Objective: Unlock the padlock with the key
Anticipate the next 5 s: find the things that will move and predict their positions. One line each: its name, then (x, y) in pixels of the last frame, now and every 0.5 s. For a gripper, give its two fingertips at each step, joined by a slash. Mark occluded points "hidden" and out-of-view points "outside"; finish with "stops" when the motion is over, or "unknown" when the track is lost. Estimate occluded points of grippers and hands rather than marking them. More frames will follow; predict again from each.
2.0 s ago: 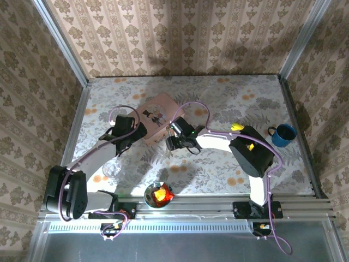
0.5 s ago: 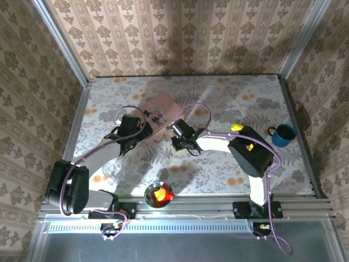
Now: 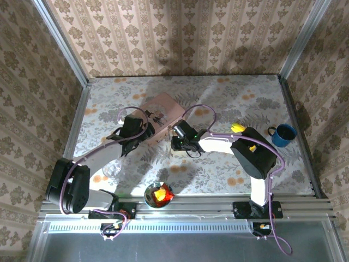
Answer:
brass padlock: (172, 137) (174, 136) (174, 136) (174, 135) (174, 135) (174, 133) (175, 132) (175, 130) (176, 129) (177, 128) (180, 128)
robot's left gripper: (134, 138)/(150, 129) (137, 139)/(153, 130) (137, 140)/(153, 131) (138, 140)/(153, 131) (138, 140)/(153, 131) (138, 140)/(154, 131) (139, 140)/(154, 131) (139, 139)/(154, 130) (139, 139)/(154, 130) (141, 137)/(152, 130) (135, 137)/(145, 129)
robot's right gripper: (174, 145)/(177, 144) (175, 144)/(178, 145) (175, 143)/(177, 144) (174, 143)/(176, 143) (172, 142)/(174, 143) (172, 140)/(174, 141) (171, 139)/(173, 140) (173, 135)/(175, 136) (174, 133)/(176, 134) (175, 132)/(177, 133) (178, 131)/(179, 132)

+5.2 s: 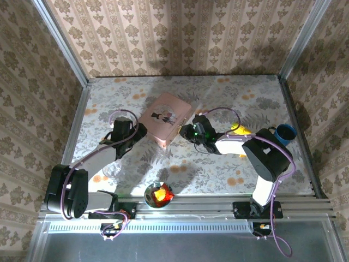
pink tin case: (165, 119) (167, 118) (169, 118) (171, 117) (168, 114) (166, 111) (166, 111) (169, 110) stops
brass padlock: (181, 127) (186, 125) (191, 124) (196, 122) hidden hidden hidden hidden (206, 122) (206, 131) (206, 140)
robot's left gripper: (132, 138)/(143, 129) (135, 138)/(149, 128) (144, 132)/(152, 126) (144, 131)/(151, 126) (136, 122)/(142, 117) (131, 120)/(142, 111) (135, 116)/(144, 109) (144, 108)/(151, 102) (142, 108)/(151, 100) (125, 111)/(136, 100) (112, 111)/(125, 101)
robot's right gripper: (182, 130)/(184, 132) (185, 130)/(187, 132) (186, 129)/(188, 130) (196, 124)/(197, 125) (199, 121)/(201, 122) (197, 107)/(200, 107) (197, 104)/(199, 104) (198, 113)/(201, 113) (205, 128)/(208, 128) (207, 146)/(210, 146) (204, 152)/(211, 152)

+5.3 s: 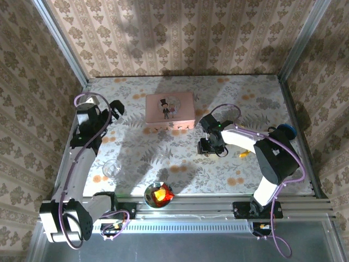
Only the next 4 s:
robot's left gripper: (105, 115)/(119, 104) (85, 125)/(104, 115) (91, 143)/(109, 134) (96, 135)/(115, 130) (105, 131)/(123, 130) (107, 121)/(125, 122) stops
robot's right gripper: (202, 152)/(211, 152) (213, 137)/(226, 137) (233, 131)/(255, 133) (246, 127)/(267, 132) (248, 121)/(268, 126) (240, 121)/(259, 124) (232, 121)/(251, 121) (236, 120)/(255, 121) (237, 119)/(257, 121)

